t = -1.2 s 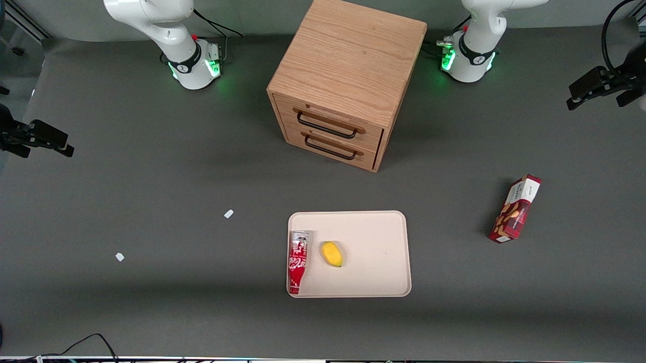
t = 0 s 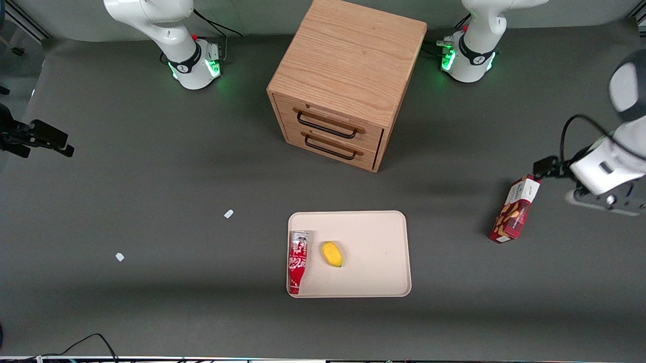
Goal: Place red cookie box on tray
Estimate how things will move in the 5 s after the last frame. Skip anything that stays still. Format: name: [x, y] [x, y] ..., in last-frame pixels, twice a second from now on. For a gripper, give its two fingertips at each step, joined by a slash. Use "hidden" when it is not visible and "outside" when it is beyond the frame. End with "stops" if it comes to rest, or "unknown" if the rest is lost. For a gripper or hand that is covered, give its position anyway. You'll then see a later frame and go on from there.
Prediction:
red cookie box: [515, 209] [515, 209] [515, 209] [516, 209] [525, 212] [501, 219] [443, 238] [418, 246] [396, 251] stops
gripper: [536, 176]/[575, 184] [514, 202]/[546, 214] [504, 205]/[532, 217] [507, 208]/[519, 213] [523, 213]/[527, 215] [504, 219]/[509, 220] [437, 240]/[442, 240] [394, 253]/[398, 253] [391, 254]/[395, 254] [393, 255]/[403, 255] [388, 259]/[417, 257]

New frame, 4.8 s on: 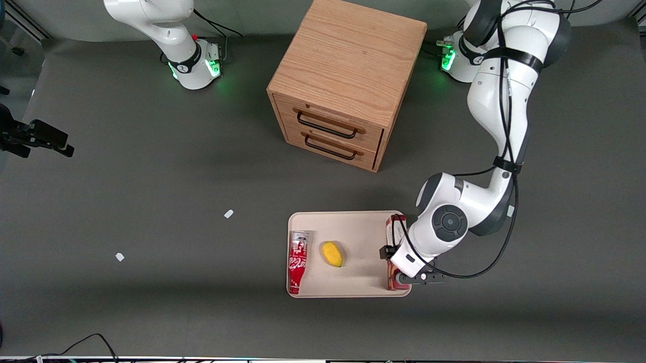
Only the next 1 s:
gripper: [387, 257]/[413, 256] [417, 257]/[450, 252] [490, 215]/[528, 213]

